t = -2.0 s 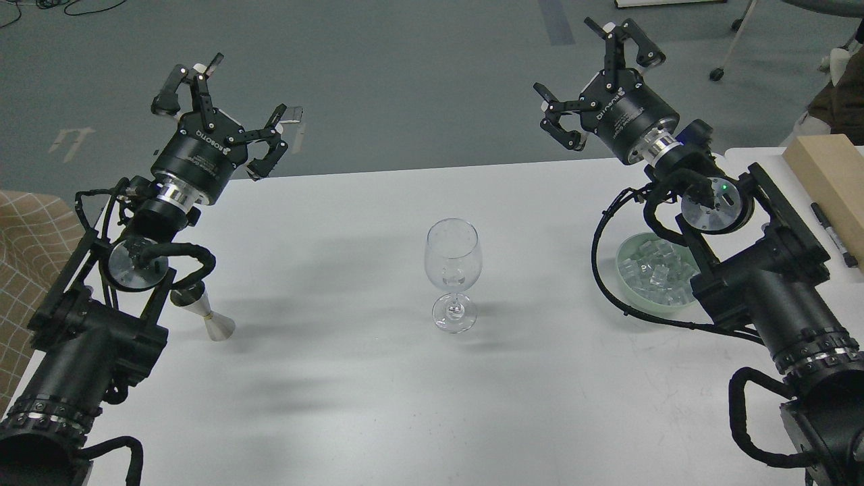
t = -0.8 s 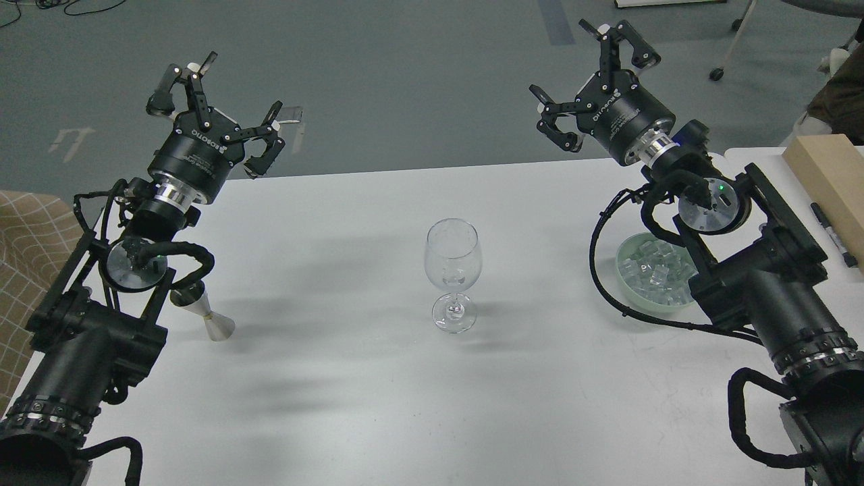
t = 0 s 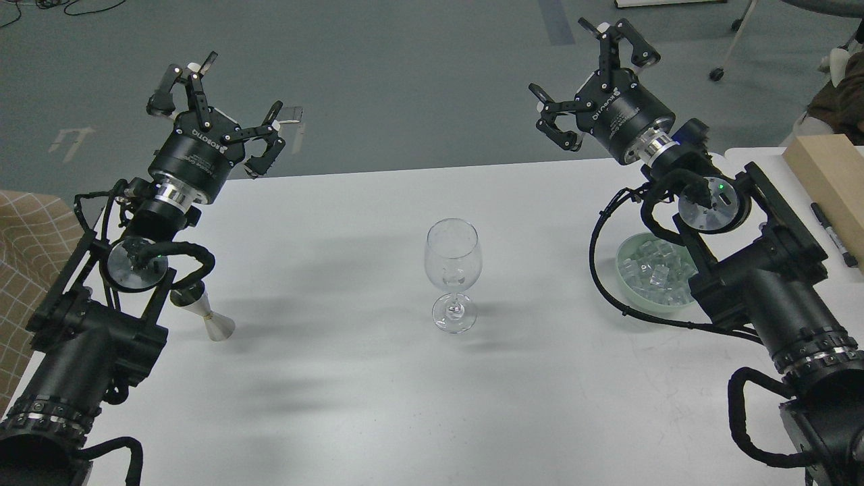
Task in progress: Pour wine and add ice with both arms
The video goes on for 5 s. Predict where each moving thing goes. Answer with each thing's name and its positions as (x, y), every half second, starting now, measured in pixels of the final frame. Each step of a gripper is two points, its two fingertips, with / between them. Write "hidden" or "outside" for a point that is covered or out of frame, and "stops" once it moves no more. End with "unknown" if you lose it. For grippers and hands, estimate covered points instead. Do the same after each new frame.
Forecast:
robot's left gripper: (214, 57)/(275, 101) (214, 57)/(274, 101) (212, 56)/(273, 100) (209, 55)/(270, 99) (196, 49)/(260, 94) (149, 55)/(224, 103) (105, 131)/(186, 172) (102, 195)/(182, 224) (114, 239)/(190, 264) (143, 287)/(215, 308) (156, 306)/(223, 323)
robot's right gripper: (580, 26)/(534, 85) (578, 23)/(533, 83) (578, 23)/(532, 83) (578, 22)/(532, 82) (579, 25)/(533, 84) (578, 24)/(532, 84) (576, 31)/(532, 90) (571, 36)/(528, 95) (572, 39)/(530, 97) stops

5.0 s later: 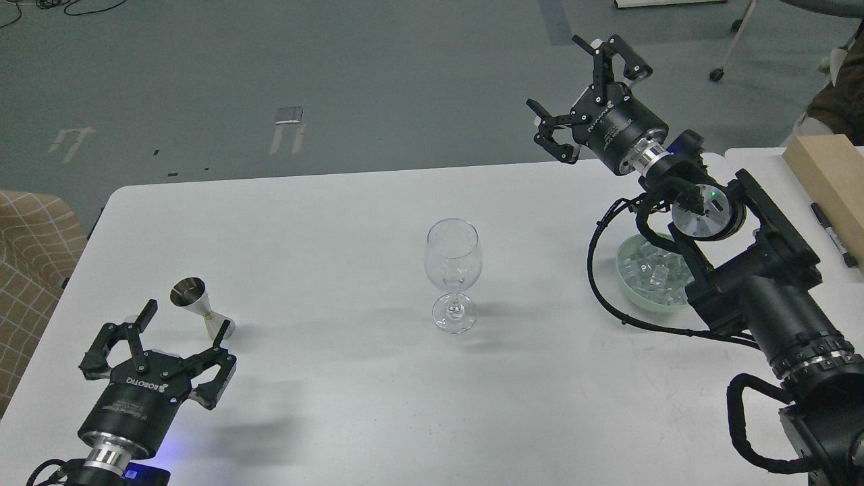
robot's left gripper: (155, 305)/(223, 323) (165, 311)/(232, 320) (175, 330)/(241, 334) (183, 321)/(247, 325) (170, 329)/(231, 325) (173, 322)/(233, 318) (173, 321)/(231, 314) (173, 314)/(230, 308) (180, 309)/(232, 304) (186, 307)/(231, 302) (190, 307)/(229, 303)

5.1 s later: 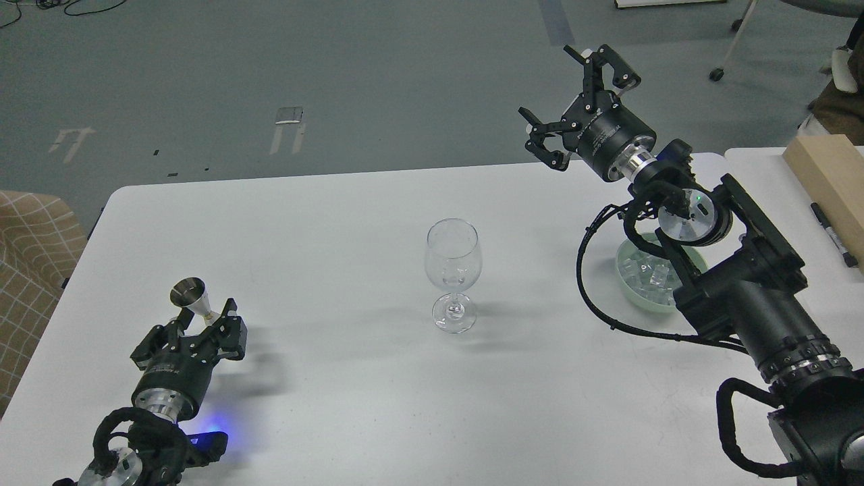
steel jigger: (203, 309) (203, 309) (201, 304) (199, 297) (194, 286) (189, 274) (187, 258) (216, 231) (244, 211) (268, 194) (281, 182)
robot's left gripper: (190, 307)/(228, 302) (195, 303)/(225, 299) (196, 301)/(215, 298) (197, 299)/(211, 297) (193, 292)/(203, 291) (191, 280)/(197, 279) (188, 256)/(193, 256) (221, 230)/(224, 231) (249, 213)/(251, 213) (269, 194)/(271, 195) (281, 190)/(284, 191)

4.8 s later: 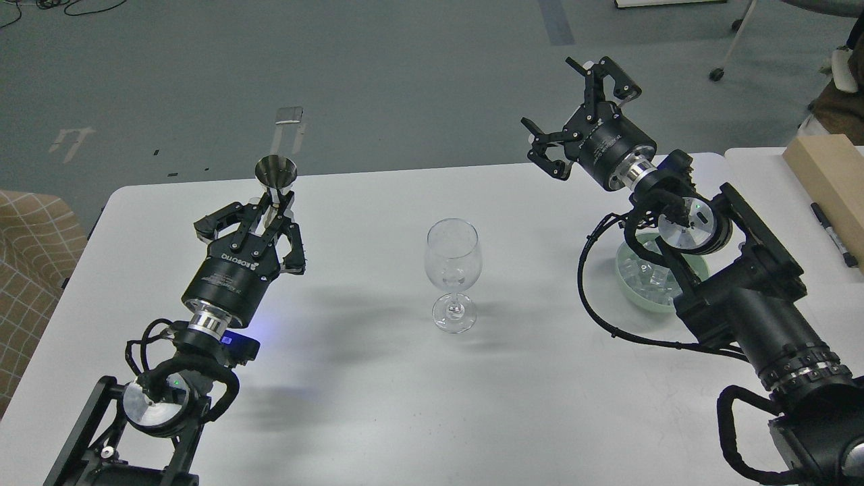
steel jigger: (275, 188) (291, 173) (306, 153) (320, 149) (332, 140) (338, 139) (360, 140) (370, 143) (384, 149) (394, 150) (405, 153)
robot's left gripper: (278, 190)/(280, 191) (282, 178)/(285, 179) (309, 151)/(311, 152) (328, 152)/(330, 154) (337, 141)/(339, 143) (340, 139)/(342, 141) (369, 139)/(372, 141) (375, 139)/(378, 141) (386, 147)/(388, 150) (394, 148)/(397, 150) (410, 153)/(413, 156)
robot's right gripper: (567, 65)/(526, 119) (568, 68)/(527, 122) (573, 81)/(532, 134) (577, 86)/(536, 138) (580, 90)/(539, 142) (580, 91)/(539, 143) (586, 93)/(546, 144) (589, 95)/(549, 146) (591, 100)/(551, 151) stops

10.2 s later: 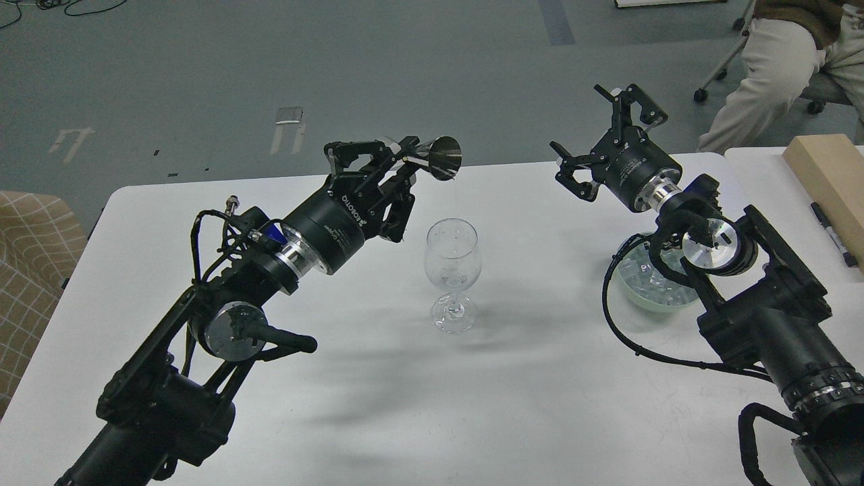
steel jigger: (420, 155) (421, 151) (422, 152) (421, 151) (421, 149) (419, 147) (420, 144) (421, 141) (422, 138) (423, 135) (423, 131)
robot's left gripper: (417, 145)/(419, 147) (420, 141)/(421, 143) (420, 141)/(421, 143) (419, 138)/(419, 140) (420, 137)/(420, 138) (419, 133)/(420, 134) (421, 127)/(422, 128) (422, 127)/(422, 128) (422, 122)/(422, 123) (424, 120)/(425, 120) (425, 116)/(425, 116)

